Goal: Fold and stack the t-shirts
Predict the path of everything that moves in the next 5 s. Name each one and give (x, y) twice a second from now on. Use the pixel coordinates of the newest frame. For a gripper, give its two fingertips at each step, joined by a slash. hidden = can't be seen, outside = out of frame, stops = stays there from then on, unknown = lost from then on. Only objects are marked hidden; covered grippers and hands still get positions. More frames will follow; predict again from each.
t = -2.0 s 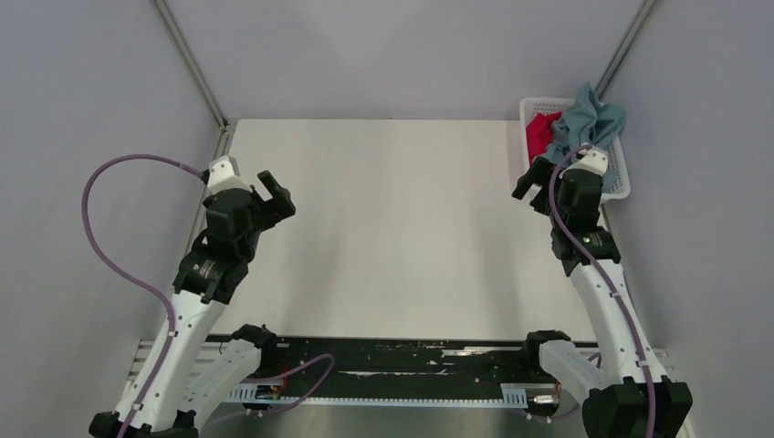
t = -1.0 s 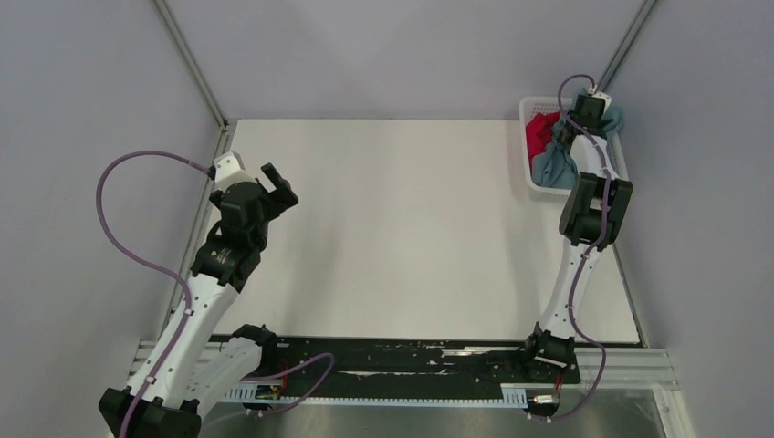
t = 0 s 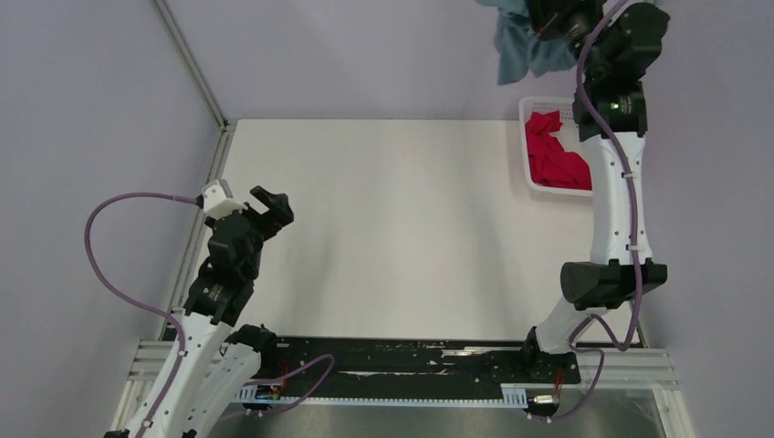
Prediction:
blue-grey t-shirt: (533, 30) (404, 126) (417, 193) (419, 207) (419, 207) (419, 208) (409, 210) (397, 184) (386, 158) (379, 137) (406, 212)
robot's left gripper: (253, 212)/(283, 194) (253, 221)/(281, 202) (295, 234)/(323, 219) (349, 235)/(376, 228) (374, 236)/(396, 234) (390, 235)/(390, 235) (340, 220)/(340, 220) (297, 151)/(297, 151) (273, 38)/(273, 38) (241, 62)/(241, 62) (298, 274)/(321, 260)
robot's right gripper: outside (412, 124)/(415, 124) (432, 184)/(464, 191) (450, 208)/(484, 213) (434, 223)/(464, 229) (436, 220)/(446, 222) (470, 209)/(472, 209) (488, 138)/(489, 139) (473, 34)/(474, 34) (489, 49)/(490, 49) (477, 205)/(511, 207)

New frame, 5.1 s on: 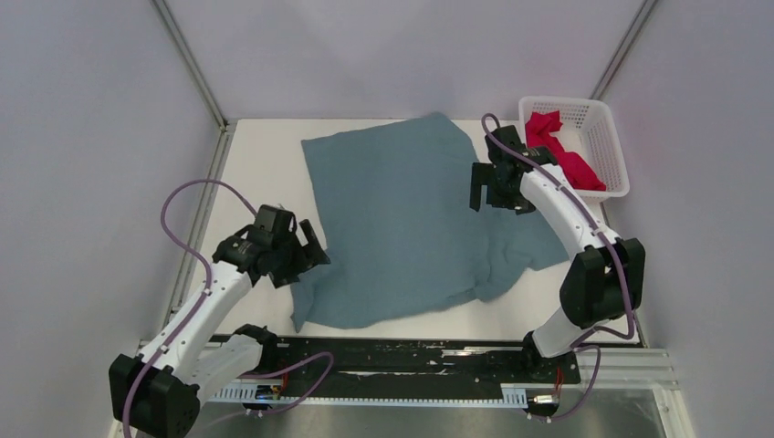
blue-grey t-shirt: (411, 227) (415, 237) (408, 232) (398, 219) (398, 205) stops
robot's left gripper: (299, 277)/(328, 260) (336, 194)/(365, 184) (348, 215)/(375, 206) (348, 252)/(374, 240) (391, 232)/(416, 221) (285, 230)/(312, 209) (273, 259)/(293, 237) (286, 245)/(294, 237) (290, 238)/(290, 238) (284, 268)/(284, 268) (286, 262)/(286, 262)
robot's right gripper: (479, 209)/(517, 211) (460, 243)/(495, 251) (450, 245)/(483, 256) (414, 168)/(442, 174) (414, 145)/(441, 144) (465, 135)/(497, 142) (464, 198)/(496, 206) (474, 207)/(508, 217) (443, 254)/(477, 254) (433, 315)/(461, 308) (447, 314)/(450, 314)

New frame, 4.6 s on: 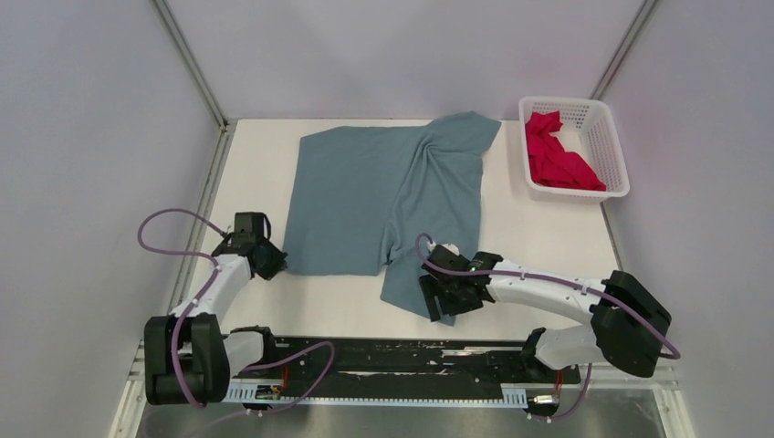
blue-grey t-shirt: (392, 209) (392, 203) (394, 182) (396, 153) (410, 179) (416, 230) (398, 257) (395, 262) (395, 257) stops
robot's left gripper: (284, 266)/(284, 266) (286, 260)/(286, 260) (279, 194)/(279, 194) (228, 103)/(228, 103) (136, 96)/(136, 96) (130, 109)/(130, 109) (260, 158)/(260, 158) (285, 173)/(285, 173) (286, 144)/(287, 143) (277, 150)/(296, 128) (313, 194)/(336, 175)
robot's right gripper: (433, 318)/(460, 311) (449, 311)/(451, 310) (478, 195)/(480, 195) (533, 75)/(535, 76) (681, 15)/(684, 15) outside (501, 85)/(502, 84) (479, 142)/(480, 142) (471, 124)/(475, 125) (445, 136)/(473, 145) (414, 162)/(440, 171)

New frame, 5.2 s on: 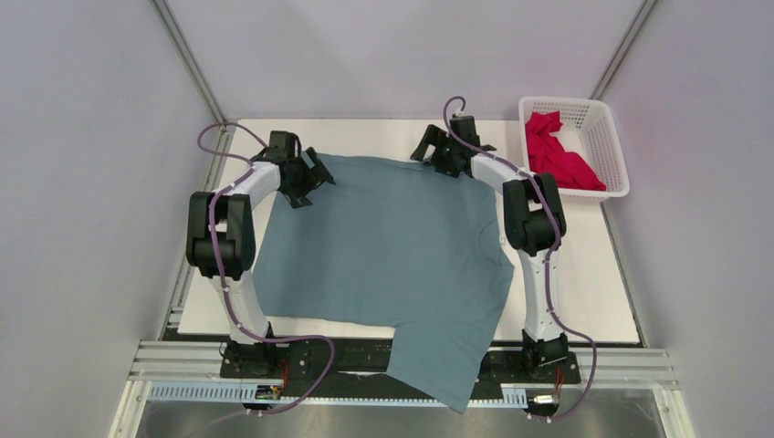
blue-grey t-shirt: (393, 253) (391, 237) (391, 230) (391, 229) (391, 229) (392, 229) (398, 223) stops
robot's left gripper: (312, 202)/(335, 183) (313, 205)/(336, 187) (312, 207)/(335, 188) (312, 213)/(335, 195) (297, 202)/(321, 183) (296, 200)/(319, 181) (303, 184)/(323, 164) (292, 193)/(315, 173) (270, 286)/(292, 260) (272, 293)/(284, 272) (278, 276)/(278, 276)
robot's right gripper: (414, 157)/(439, 169) (407, 120)/(429, 131) (400, 92)/(427, 92) (392, 115)/(418, 106) (435, 161)/(466, 164) (449, 181)/(478, 190) (454, 170)/(482, 183) (454, 173)/(484, 183) (457, 202)/(490, 210) (458, 209)/(491, 217) (449, 230)/(484, 233)

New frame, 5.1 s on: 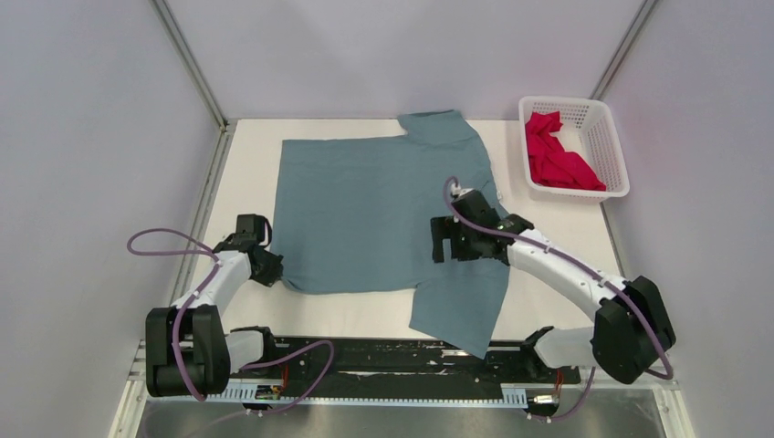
blue-grey t-shirt: (398, 223) (398, 223) (397, 223) (395, 223) (391, 217) (392, 198) stops
robot's left gripper: (278, 276)/(278, 276) (277, 275)/(277, 275) (277, 275)/(277, 275) (273, 281)/(273, 281) (276, 261)/(276, 261) (276, 229)/(276, 229) (271, 216)/(271, 216) (259, 211)/(276, 185) (286, 211)/(307, 186) (298, 221)/(319, 198) (302, 218)/(323, 196)
robot's right gripper: (434, 257)/(468, 253) (450, 332)/(473, 325) (462, 323)/(464, 322) (459, 337)/(460, 336) (453, 274)/(454, 274) (446, 224)/(447, 224) (454, 199)/(455, 199) (446, 167)/(468, 171) (430, 216)/(463, 215) (415, 194)/(447, 193) (414, 193)/(446, 192)

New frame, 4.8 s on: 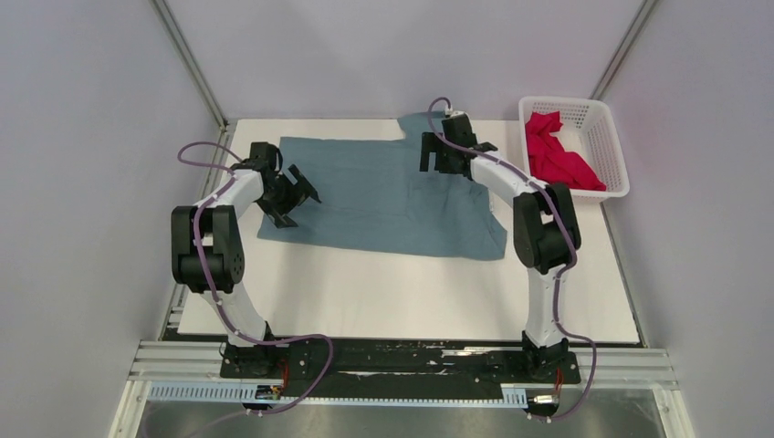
blue-grey t-shirt: (389, 194) (390, 195) (399, 216) (403, 241) (403, 260) (400, 266) stops
robot's left gripper: (297, 223)/(319, 201) (308, 227)/(329, 206) (316, 256)/(339, 234) (320, 288)/(343, 265) (304, 314)/(329, 290) (283, 231)/(308, 208) (244, 190)/(273, 181) (258, 183)/(284, 180) (274, 178)/(297, 175) (281, 182)/(305, 180) (250, 180)/(275, 176)
robot's right gripper: (423, 166)/(454, 168) (413, 218)/(444, 217) (431, 248)/(463, 248) (438, 296)/(470, 298) (453, 304)/(488, 310) (443, 218)/(478, 225) (450, 205)/(483, 214) (450, 207)/(483, 216) (454, 208)/(487, 216) (455, 208)/(489, 215) (459, 208)/(494, 214)

